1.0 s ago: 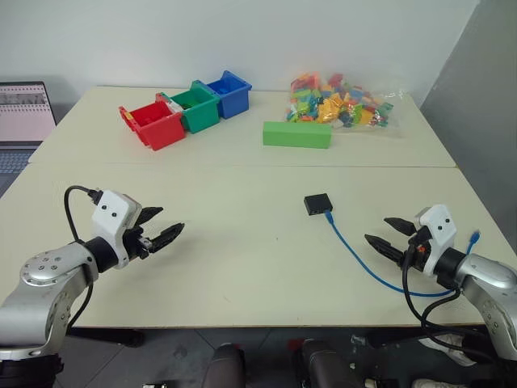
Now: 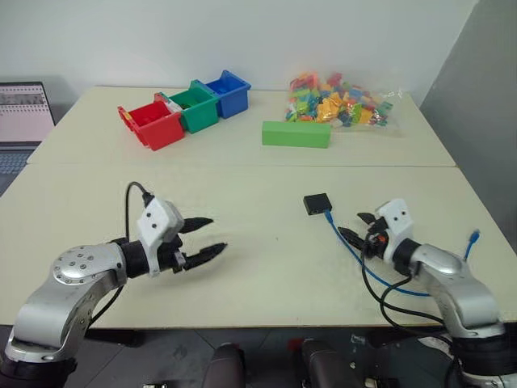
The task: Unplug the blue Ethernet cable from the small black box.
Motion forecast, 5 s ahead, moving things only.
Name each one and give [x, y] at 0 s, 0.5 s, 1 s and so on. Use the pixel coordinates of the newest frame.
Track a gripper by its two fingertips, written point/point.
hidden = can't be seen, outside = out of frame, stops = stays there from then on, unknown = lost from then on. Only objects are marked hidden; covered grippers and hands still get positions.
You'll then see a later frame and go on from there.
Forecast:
small black box: [318, 204] [318, 204] [321, 206] [300, 211] [269, 219] [244, 225] [243, 234] [243, 242] [241, 242] stops
blue Ethernet cable: [402, 268] [402, 268] [406, 270] [397, 261] [381, 251] [368, 242] [368, 246] stops
left gripper: [213, 220]/[227, 244] [231, 232]/[240, 260] [230, 232]/[239, 258] [234, 228]/[243, 248] [243, 229]/[248, 241] [250, 230]/[252, 236] [248, 239]/[249, 245] [246, 246]/[247, 254] [245, 246]/[245, 254] stops
right gripper: [357, 214]/[338, 228] [338, 211]/[325, 217] [335, 213]/[329, 216] [315, 210]/[312, 215] [284, 210]/[283, 217] [258, 209]/[259, 218] [259, 216]/[261, 238] [267, 222]/[265, 241] [258, 228]/[257, 244] [258, 231]/[257, 241] [262, 229]/[261, 235]

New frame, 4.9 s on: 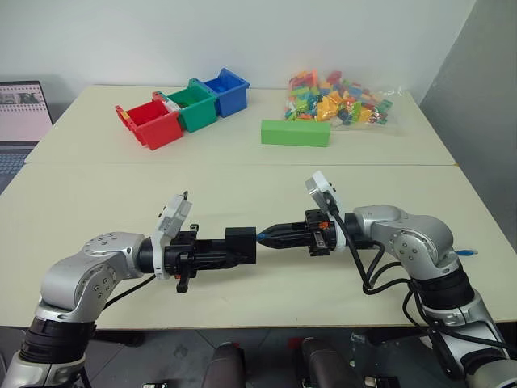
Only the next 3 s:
small black box: [241, 246] [229, 232] [216, 218] [199, 193] [188, 184] [182, 179] [182, 179]
blue Ethernet cable: [367, 251] [381, 241] [395, 230] [404, 224] stops
left gripper: [244, 249]/[245, 258] [232, 235]/[234, 242] [220, 220]/[224, 227] [201, 195]/[208, 201] [187, 184]/[200, 190] [167, 184]/[193, 191] [144, 208]/[174, 220]
right gripper: [258, 234]/[258, 241] [278, 207]/[275, 214] [298, 180]/[292, 186] [302, 158]/[281, 169] [281, 172]/[265, 192] [278, 182]/[265, 207] [313, 189]/[299, 210]

